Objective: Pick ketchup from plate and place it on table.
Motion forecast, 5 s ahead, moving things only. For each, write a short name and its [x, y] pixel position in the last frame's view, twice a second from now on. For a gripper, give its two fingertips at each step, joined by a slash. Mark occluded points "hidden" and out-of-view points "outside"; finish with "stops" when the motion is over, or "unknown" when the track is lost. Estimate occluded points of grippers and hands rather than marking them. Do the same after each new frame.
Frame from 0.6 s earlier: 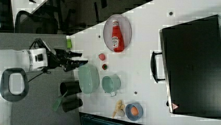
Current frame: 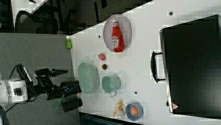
red ketchup bottle: [117, 37] [117, 37] [117, 37] [117, 37] [117, 37] [117, 34] [116, 32] [112, 33] [97, 37] [82, 42] [102, 57]
black two-finger gripper: [68, 72]/[76, 88] [83, 63]/[92, 75] [99, 54]/[108, 62] [109, 47]/[117, 51] [114, 41]/[121, 43] [116, 38]/[123, 40] [118, 35]/[124, 36] [114, 37]/[120, 37] [101, 43]/[107, 43] [87, 49]/[93, 49] [105, 64]/[111, 65]

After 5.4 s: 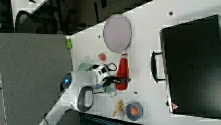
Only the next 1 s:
red ketchup bottle: [123, 73] [131, 72] [135, 71]
black two-finger gripper: [124, 78]/[131, 80] [126, 75]/[134, 78] [116, 70]/[126, 76]

